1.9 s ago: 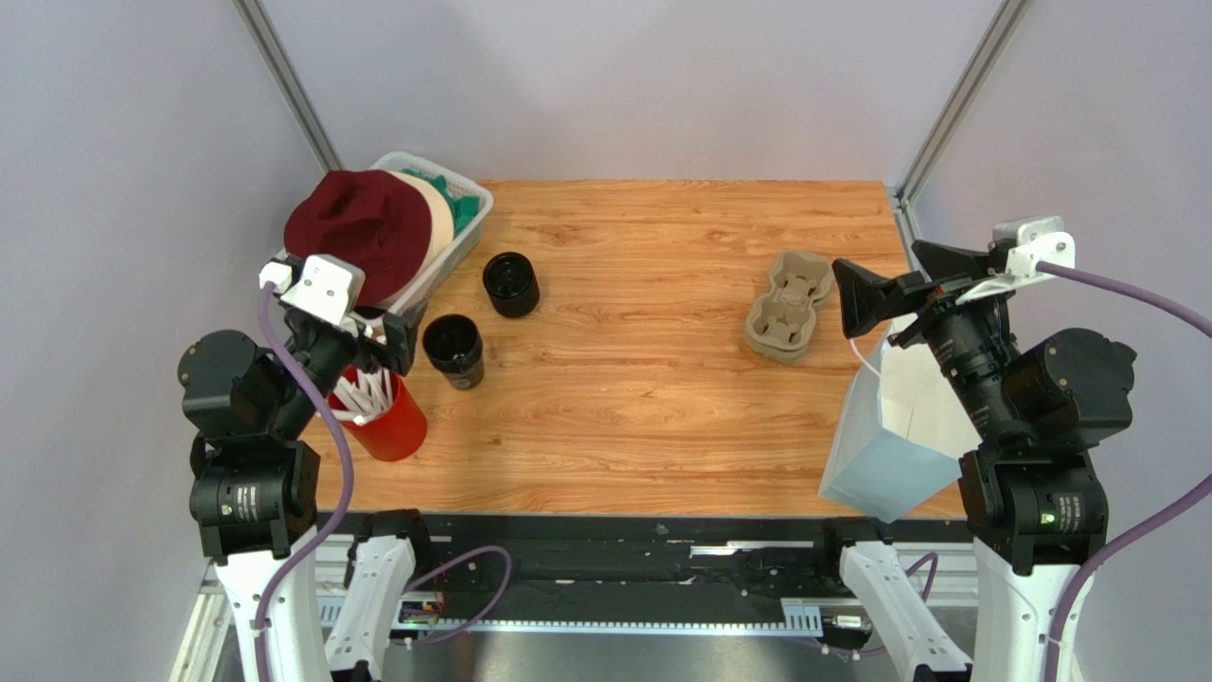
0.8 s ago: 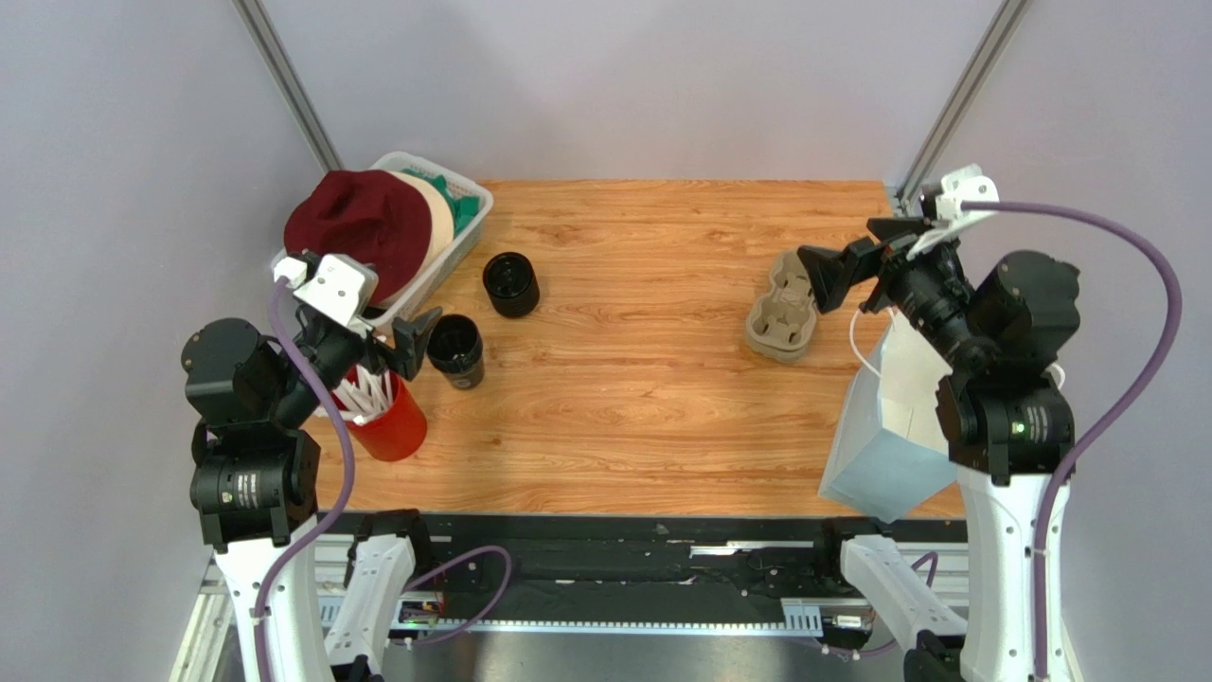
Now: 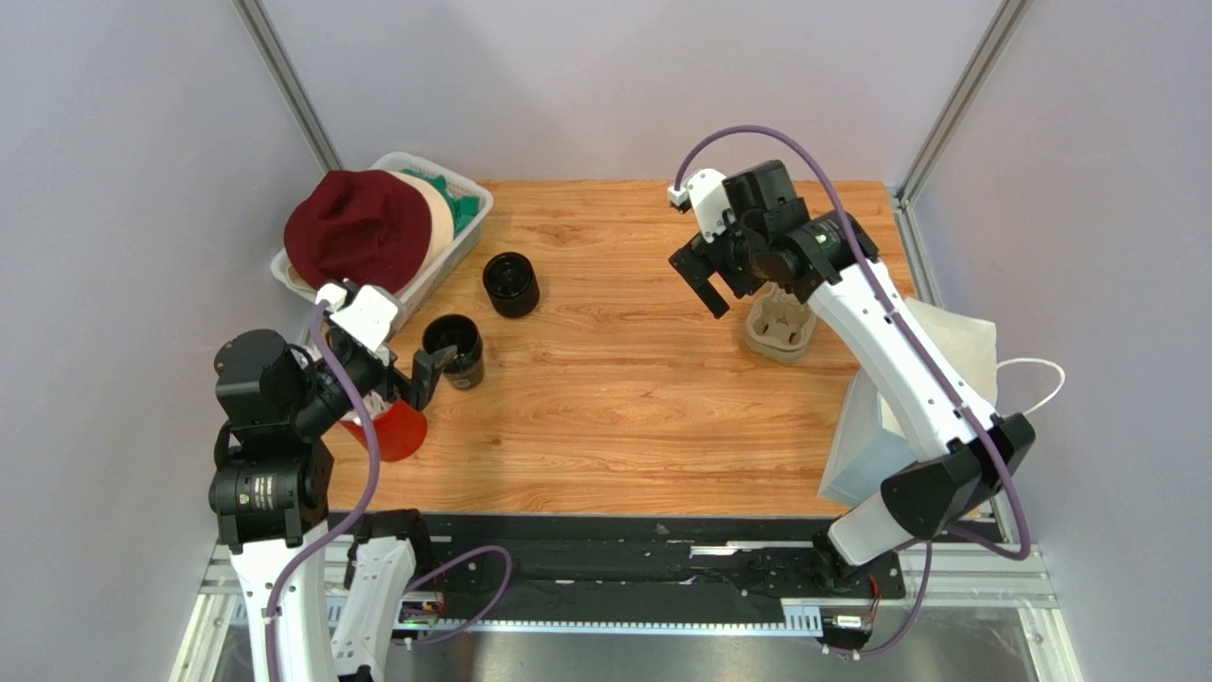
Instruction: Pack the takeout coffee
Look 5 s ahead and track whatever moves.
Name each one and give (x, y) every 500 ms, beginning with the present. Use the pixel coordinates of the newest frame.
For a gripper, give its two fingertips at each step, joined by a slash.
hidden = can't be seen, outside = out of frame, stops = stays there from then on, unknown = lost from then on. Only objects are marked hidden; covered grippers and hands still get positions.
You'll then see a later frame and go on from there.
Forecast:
robot's right gripper: (709, 296)/(753, 255) (722, 328)/(755, 295) (744, 324)/(775, 297) (766, 272)/(800, 244) (787, 293)/(813, 262) (786, 309)/(807, 278) (784, 314)/(803, 287) (784, 311)/(796, 292) (785, 310)/(799, 289) (789, 302)/(794, 295) (788, 291)/(792, 285)

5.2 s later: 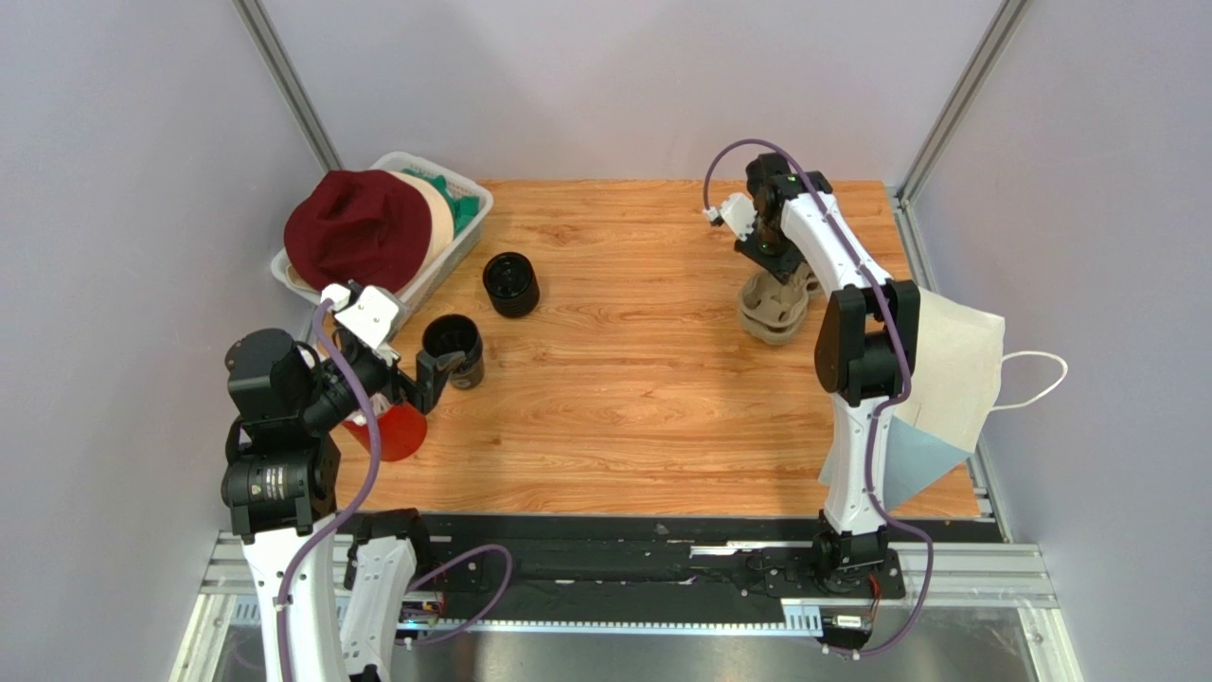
brown pulp cup carrier: (795, 275) (810, 230) (796, 205) (810, 151) (979, 214) (1070, 256) (1081, 267) (1080, 278) (1069, 278) (1056, 275) (1029, 260)
brown pulp cup carrier: (793, 292) (795, 271) (794, 262) stops
light blue paper bag: (915, 400) (915, 400) (915, 400) (915, 400) (915, 400) (915, 400) (915, 400) (915, 400) (915, 400) (914, 399) (892, 383)
robot's left gripper: (409, 310)/(461, 350) (409, 310)/(461, 350) (411, 310)/(461, 350) (442, 290)/(485, 342) (592, 261)/(614, 321) (720, 249)/(739, 302) (790, 270)/(809, 310) (837, 278)/(856, 310) (859, 283)/(873, 305) (869, 304)/(872, 307) (845, 296)/(845, 296)
robot's right gripper: (788, 281)/(792, 275) (810, 237)/(815, 231) (796, 212)/(802, 207) (800, 152)/(809, 148) (953, 216)/(965, 214) (1042, 262)/(1056, 263) (1063, 272)/(1077, 274) (1059, 284)/(1073, 286) (1045, 284)/(1059, 286) (1037, 282)/(1051, 284) (1016, 264)/(1029, 264)

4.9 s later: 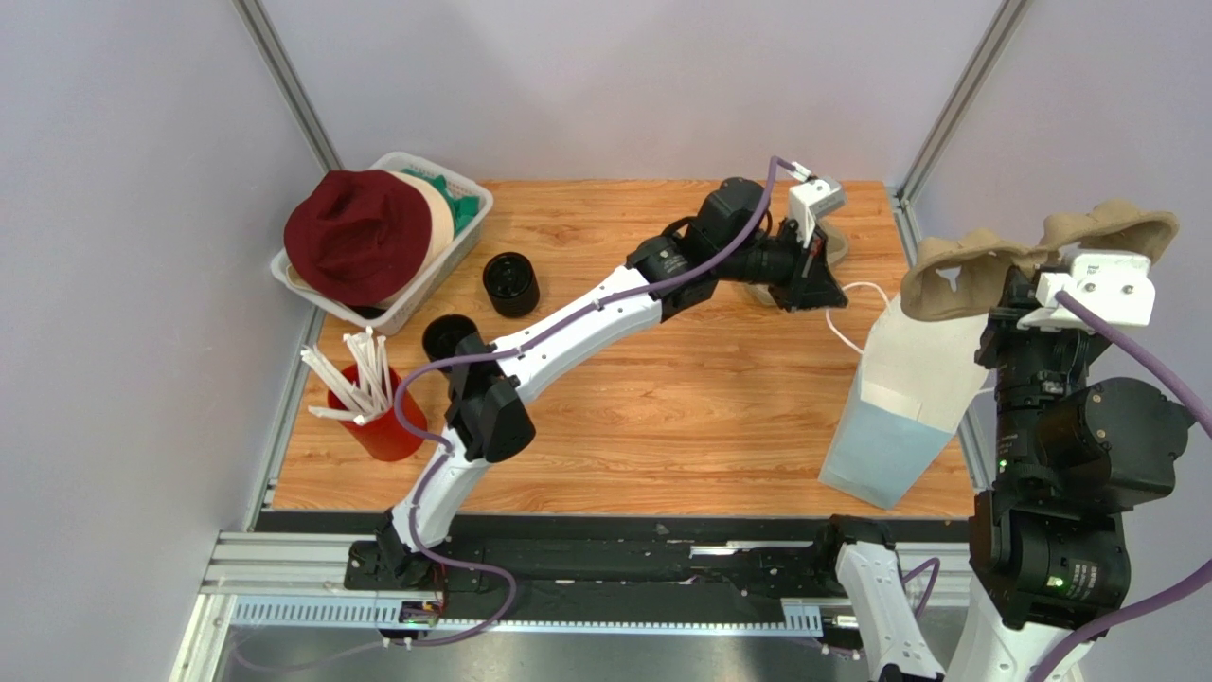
brown pulp cup carrier: (1036, 261) (976, 248) (890, 239) (829, 225) (731, 241) (709, 259) (690, 281) (692, 297) (698, 308) stops
light blue paper bag: (909, 392) (755, 313) (724, 333) (715, 373) (711, 368) (697, 349) stops
robot's left gripper: (847, 300)/(847, 300) (794, 237)/(794, 237) (733, 253)/(733, 253) (678, 249)/(678, 249) (664, 243)/(664, 243) (659, 222)/(659, 222) stops
robot's right gripper: (1018, 266)/(1031, 267) (965, 253)/(977, 251) (894, 236)/(903, 233) (843, 217)/(851, 212) (745, 233)/(751, 228) (721, 253)/(726, 248) (699, 277)/(704, 273) (703, 289)/(708, 286) (714, 294)/(720, 291) (711, 297)/(717, 293) (709, 310)/(715, 305)

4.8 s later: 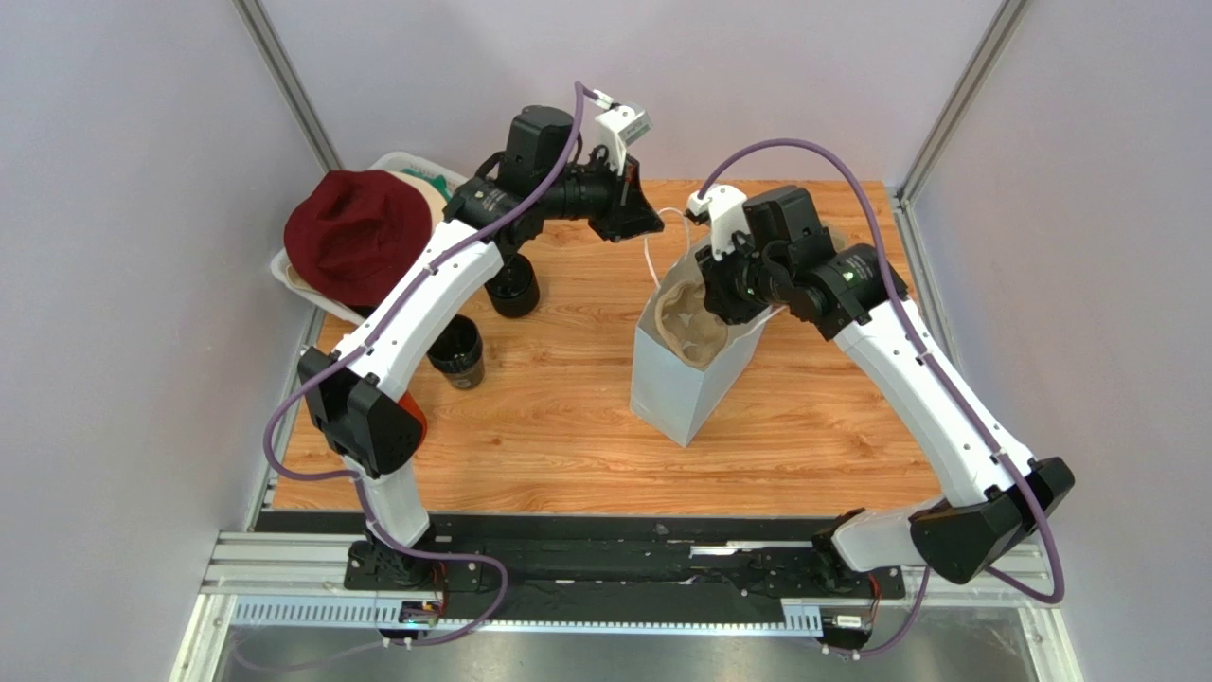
brown pulp cup carrier: (703, 316) (705, 314) (706, 311) (706, 309) (711, 310) (711, 318) (710, 320) (713, 326) (715, 333) (716, 341) (716, 354)
robot's left gripper: (664, 225)/(664, 225) (664, 222)/(664, 222) (664, 223)/(664, 223) (663, 229)/(663, 229) (662, 228)/(662, 228) (660, 226)/(660, 226) (644, 216)/(644, 216) stops
robot's right gripper: (709, 304)/(715, 300) (715, 309)/(720, 305) (714, 305)/(719, 301) (714, 294)/(719, 290) (724, 292)/(729, 289) (719, 311)/(724, 306) (721, 315)/(726, 311) (722, 324)/(726, 320) (729, 327)/(733, 323) (727, 334)/(731, 329) (722, 343)/(735, 326)

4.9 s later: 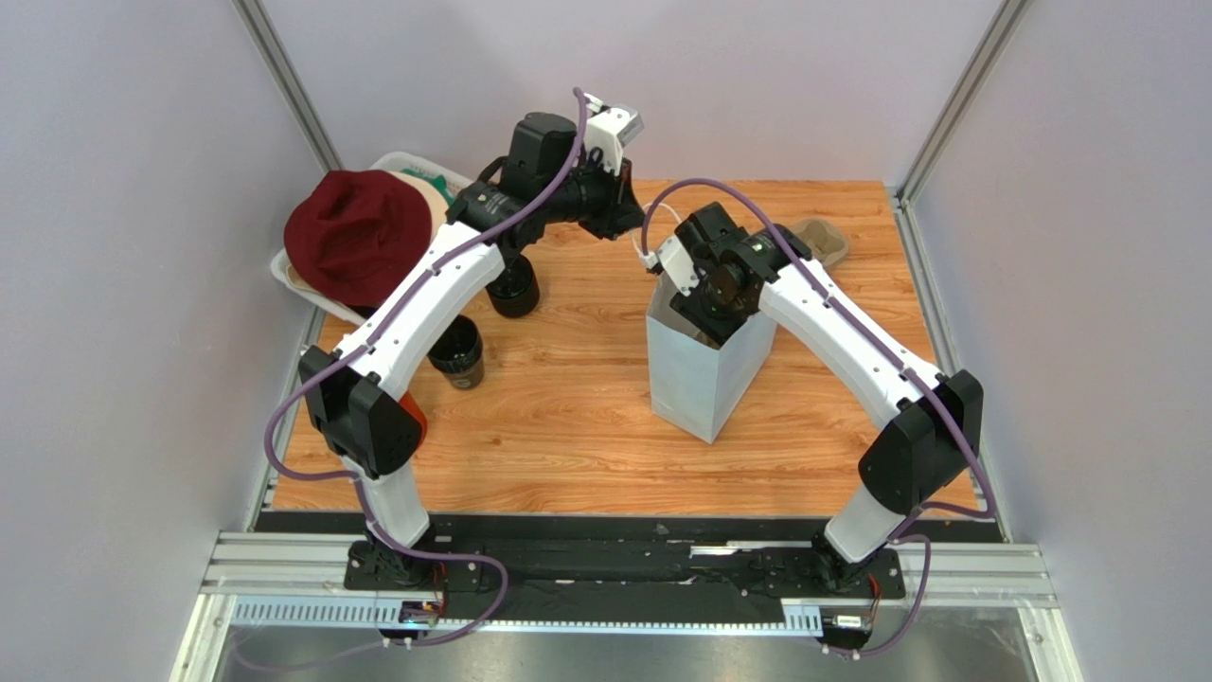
brown pulp cup carrier: (716, 354) (716, 354) (716, 354) (716, 354) (716, 354) (716, 348) (703, 335) (688, 313) (672, 319) (640, 295) (623, 321)
light blue paper bag: (712, 341) (713, 336) (714, 333) (714, 333) (714, 333) (713, 329) (700, 318) (684, 295) (671, 306) (653, 288) (652, 323)
robot's left gripper: (646, 219)/(646, 219) (647, 220)/(647, 220) (651, 223)/(651, 223) (655, 224)/(655, 224) (656, 224)/(656, 224) (656, 224)/(656, 224) (653, 213)/(653, 213) (642, 179)/(642, 179) (626, 219)/(626, 219) (628, 176)/(628, 176) (652, 225)/(652, 225)
robot's right gripper: (722, 342)/(735, 326) (709, 320)/(740, 282) (737, 290)/(781, 228) (764, 332)/(793, 281) (787, 317)/(802, 289) (789, 299)/(791, 294) (775, 268)/(775, 268) (762, 245)/(762, 245) (731, 298)/(731, 298) (733, 306)/(733, 306) (730, 419)/(730, 419)

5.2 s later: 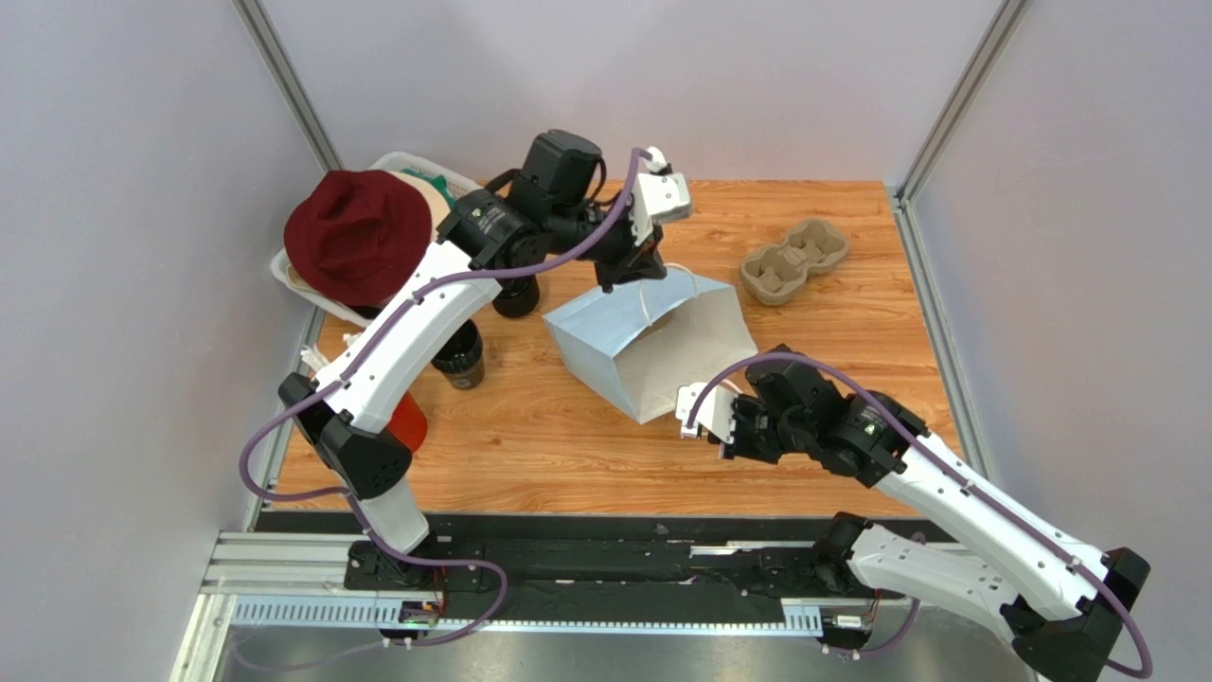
brown pulp cup carrier: (617, 337) (608, 341) (613, 326) (649, 308) (649, 279) (671, 265) (681, 248) (667, 240) (655, 248) stops
light blue paper bag: (653, 343) (646, 349) (638, 330) (665, 294) (659, 264) (672, 247) (679, 230) (666, 221) (654, 218) stops
robot's left gripper: (664, 272)/(664, 272) (655, 285)/(655, 285) (651, 245)/(651, 245) (635, 185)/(635, 185) (628, 149)/(628, 149) (630, 132)/(630, 132) (635, 113)/(635, 113) (631, 105)/(631, 105) (619, 100)/(633, 110) (570, 85)/(618, 119) (445, 199)/(493, 246)
robot's right gripper: (727, 437)/(727, 437) (728, 442)/(728, 442) (727, 387)/(727, 387) (730, 300)/(730, 300) (737, 246)/(737, 246) (749, 206)/(749, 206) (761, 191)/(761, 191) (745, 185)/(745, 185) (724, 191)/(744, 181) (714, 180)/(776, 144) (714, 345)/(748, 286)

